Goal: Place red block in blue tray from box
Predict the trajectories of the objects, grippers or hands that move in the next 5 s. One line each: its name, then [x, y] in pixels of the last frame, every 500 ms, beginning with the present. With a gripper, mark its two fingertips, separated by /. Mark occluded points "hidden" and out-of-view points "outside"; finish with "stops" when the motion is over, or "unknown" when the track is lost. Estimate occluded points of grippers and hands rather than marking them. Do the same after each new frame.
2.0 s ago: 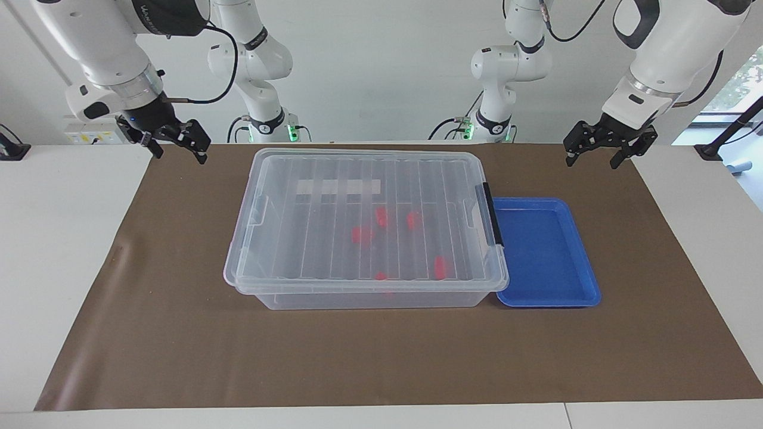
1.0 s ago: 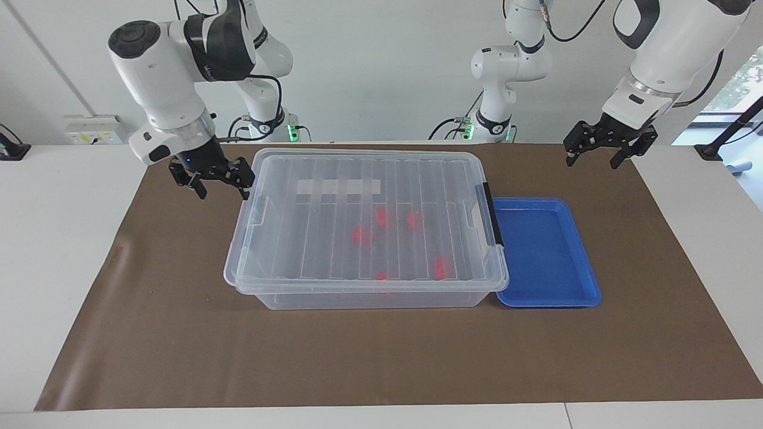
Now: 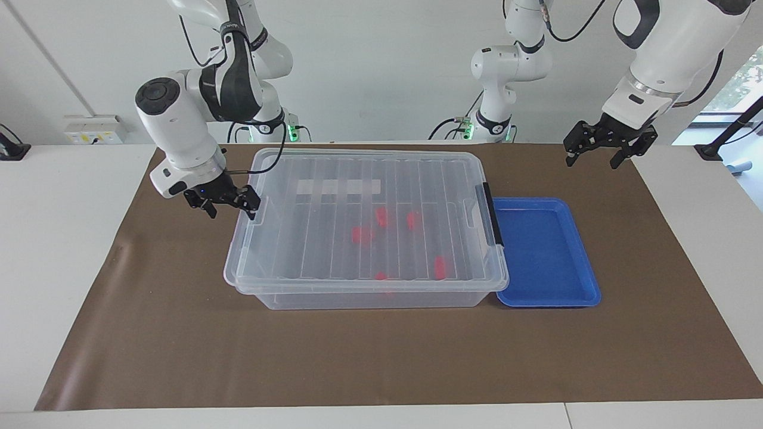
clear plastic box lid: [367, 218] [355, 216] [328, 216] [300, 216] [283, 215] [271, 215] stops
robot's left gripper: [574, 162]/[615, 163] [574, 162]/[615, 163] [574, 162]/[615, 163] [574, 162]/[615, 163] [573, 162]/[614, 164] [520, 167]/[562, 173] [460, 193]/[498, 197] [438, 223]/[473, 224] [431, 240]/[464, 242] [424, 261]/[456, 261] [425, 264]/[455, 264]
robot's right gripper: [215, 216]/[250, 217] [205, 215]/[241, 216] [176, 216]/[212, 215] [147, 214]/[184, 212] [127, 211]/[165, 208] [117, 209]/[155, 206] [111, 207]/[149, 205] [111, 208]/[151, 204] [113, 179]/[157, 174] [125, 171]/[169, 167] [128, 173]/[171, 169]

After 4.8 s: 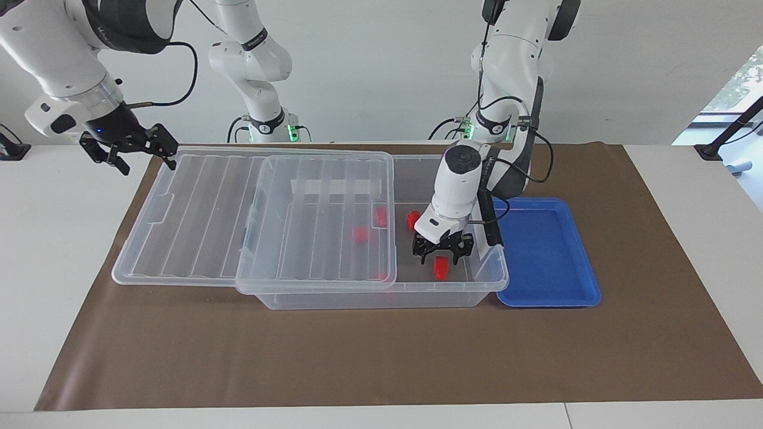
clear plastic box lid: [266, 216] [266, 216] [266, 216] [266, 216] [266, 216] [266, 216] [285, 217] [322, 217] [349, 218] [364, 218] [367, 218]
red block: [440, 268] [440, 268] [438, 267] [453, 231] [485, 205] [544, 236] [546, 250] [545, 255] stops
robot's left gripper: [424, 263]/[454, 263] [427, 266]/[453, 266] [433, 267]/[445, 267] [447, 232]/[460, 232] [489, 205]/[502, 204] [540, 233]/[553, 232] [541, 249]/[554, 249] [540, 254]/[552, 254] [532, 251]/[559, 252] [545, 229]/[581, 230] [563, 184]/[603, 185]
robot's right gripper: [128, 172]/[172, 167] [128, 175]/[171, 171] [127, 177]/[168, 174] [120, 191]/[128, 191] [109, 206]/[110, 206] [130, 215]/[131, 215] [158, 221]/[158, 221] [195, 224]/[195, 224] [224, 223]/[224, 223] [235, 221]/[235, 221] [235, 221]/[235, 221]

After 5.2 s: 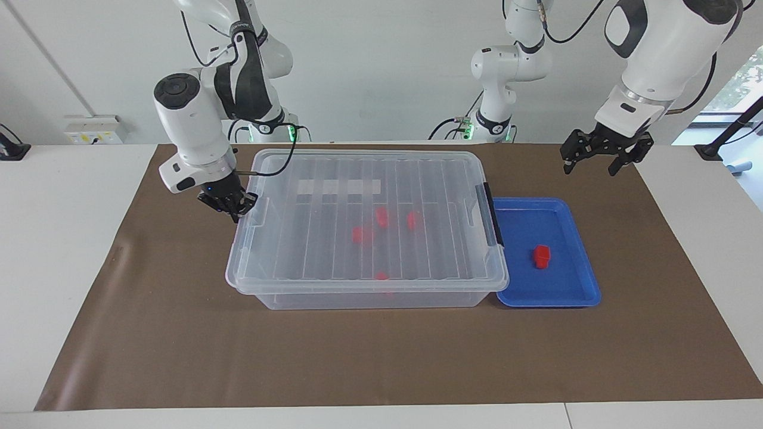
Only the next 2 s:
robot's right gripper: [238, 221]/[239, 221] [212, 196]/[223, 197] [160, 167]/[201, 170] stops

